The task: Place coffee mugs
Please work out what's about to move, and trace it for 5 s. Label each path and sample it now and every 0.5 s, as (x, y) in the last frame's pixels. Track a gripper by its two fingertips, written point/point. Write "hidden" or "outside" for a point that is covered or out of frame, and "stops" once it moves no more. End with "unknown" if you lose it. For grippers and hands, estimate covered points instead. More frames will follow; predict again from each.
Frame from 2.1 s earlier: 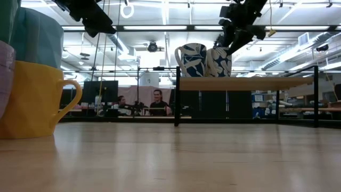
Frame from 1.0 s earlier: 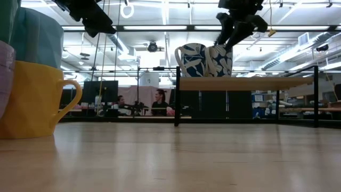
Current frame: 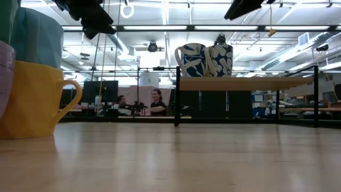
green mug with white handle: (4, 28) (4, 28) (4, 28) (4, 28) (4, 28) (4, 28) (4, 28) (4, 28) (4, 28) (2, 20) (28, 13)
robot's left gripper: (116, 31)/(114, 22) outside outside outside outside outside outside outside outside outside outside
robot's right gripper: (230, 20)/(225, 19) outside/(230, 5) outside/(230, 3) stops

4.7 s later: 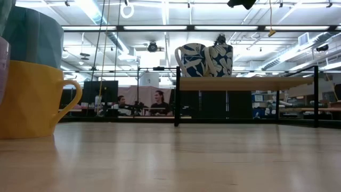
green mug with white handle: (2, 16) (46, 11) (91, 5) (135, 0) (168, 31) (201, 62) (220, 82) (219, 89) (219, 97) (219, 102) (219, 102)
robot's left gripper: outside outside outside outside (159, 27)/(160, 26) (193, 67)/(195, 66) (198, 75)/(199, 74) (197, 79)/(198, 78) (198, 86)/(200, 85) (197, 87)/(203, 84) (195, 88)/(205, 83)
robot's right gripper: outside/(228, 5) outside/(228, 5) outside/(228, 5) outside/(229, 6) (245, 1)/(241, 14) (258, 11)/(253, 22) stops

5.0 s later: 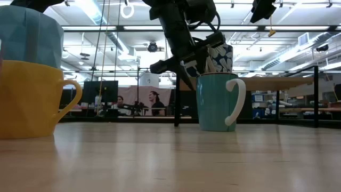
green mug with white handle: (219, 102) (219, 102) (219, 102) (219, 102) (219, 102) (219, 102) (219, 102) (220, 102) (230, 99) (242, 80) (260, 58)
robot's left gripper: (195, 88)/(205, 83) (193, 76)/(203, 70) (152, 14)/(152, 2) outside (100, 19)/(95, 8) (97, 32)/(91, 23) (99, 30)/(93, 21) stops
robot's right gripper: (258, 11)/(252, 22) (258, 11)/(252, 22) outside/(246, 12) (212, 3)/(212, 16) (195, 39)/(202, 47) (194, 61)/(205, 68) (195, 81)/(207, 84) (204, 86)/(209, 88) (219, 87)/(220, 88) (235, 64)/(235, 65) (260, 37)/(259, 38)

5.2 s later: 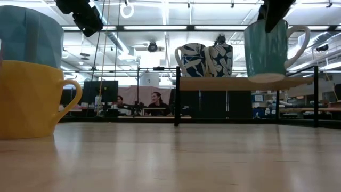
green mug with white handle: (269, 51) (270, 43) (256, 36) (248, 51) (244, 62) (243, 63) (242, 64) (242, 65) stops
robot's right gripper: (267, 32)/(266, 34) (269, 26)/(268, 28) (252, 22)/(252, 22) (246, 43)/(245, 43) (241, 57)/(240, 57) (239, 56)/(239, 57) (238, 56)/(238, 57) (240, 60)/(239, 60) stops

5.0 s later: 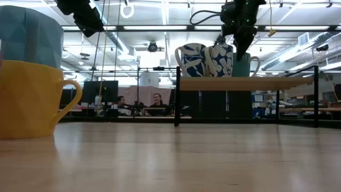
robot's left gripper: (104, 28)/(99, 19) (104, 28)/(99, 19) (104, 28)/(99, 19) (104, 28)/(99, 19) (104, 28)/(99, 19) (104, 28)/(100, 19) (103, 1)/outside (70, 10)/outside (60, 13)/(55, 1) (61, 25)/(54, 15) (64, 41)/(56, 33)
robot's right gripper: (238, 60)/(238, 61) (239, 60)/(238, 61) (239, 60)/(238, 62) (239, 60)/(238, 61) (237, 41)/(236, 42) (225, 18)/(224, 23) outside/(211, 1) outside outside (207, 0)/(202, 13) (208, 3)/(203, 15)

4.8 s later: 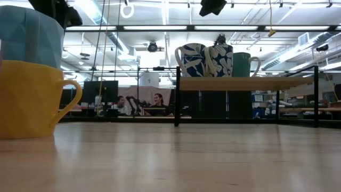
light blue faceted mug: (27, 45) (27, 45) (28, 45) (33, 43) (46, 31) (122, 7) (189, 6) (194, 75) (174, 92) (168, 96) (180, 102)
yellow faceted mug: (31, 100) (31, 100) (31, 100) (37, 99) (46, 99) stops
robot's left gripper: (63, 35)/(56, 26) (66, 45)/(58, 37) (68, 52)/(60, 45) (65, 50)/(62, 47) (65, 39)/(64, 38) outside outside (201, 61)/(200, 61) (188, 76)/(187, 76) (187, 78)/(185, 78) (203, 84)/(200, 84)
robot's right gripper: (208, 3)/(203, 15) (208, 3)/(203, 15) (207, 2)/(202, 14) (206, 1)/(201, 13) (208, 2)/(202, 15) outside/(224, 5) outside stops

